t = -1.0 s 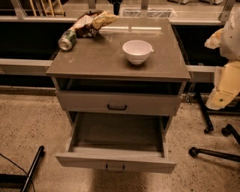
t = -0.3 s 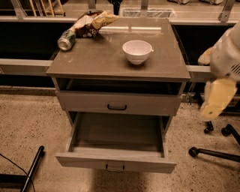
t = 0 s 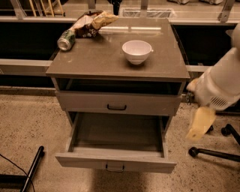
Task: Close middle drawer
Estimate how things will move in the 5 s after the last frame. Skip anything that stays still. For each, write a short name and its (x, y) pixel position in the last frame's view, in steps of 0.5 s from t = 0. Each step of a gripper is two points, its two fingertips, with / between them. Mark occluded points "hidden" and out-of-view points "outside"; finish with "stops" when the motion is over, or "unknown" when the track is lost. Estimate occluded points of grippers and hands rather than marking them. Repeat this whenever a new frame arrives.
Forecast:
gray drawer with black handle: (117, 141) (117, 141) (117, 141) (117, 141) (117, 141) (117, 141) (117, 141) (117, 141) (117, 141) (117, 135) (118, 129)
robot gripper with yellow fingers: (187, 88)/(189, 139) (176, 103)/(180, 153) (174, 104)/(179, 155) (163, 124)/(168, 175) (154, 134)/(163, 185) (150, 139)/(159, 184) (143, 153)/(148, 180) (136, 166)/(138, 176) (131, 168)/(132, 178) (133, 157)/(134, 188) (134, 150)/(135, 190)

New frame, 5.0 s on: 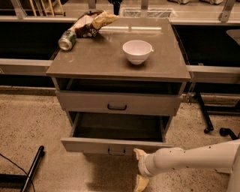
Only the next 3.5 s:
gray drawer with black handle: (118, 129) (118, 129) (118, 129) (118, 128) (118, 122) (119, 117) (119, 115) (119, 115)
robot gripper with yellow fingers: (134, 150)/(135, 190) (131, 154)/(131, 176) (132, 154)/(132, 163) (133, 150)/(133, 158) (135, 140)/(131, 162) (137, 133)/(130, 166) (138, 131)/(132, 166) (139, 131)/(134, 165)

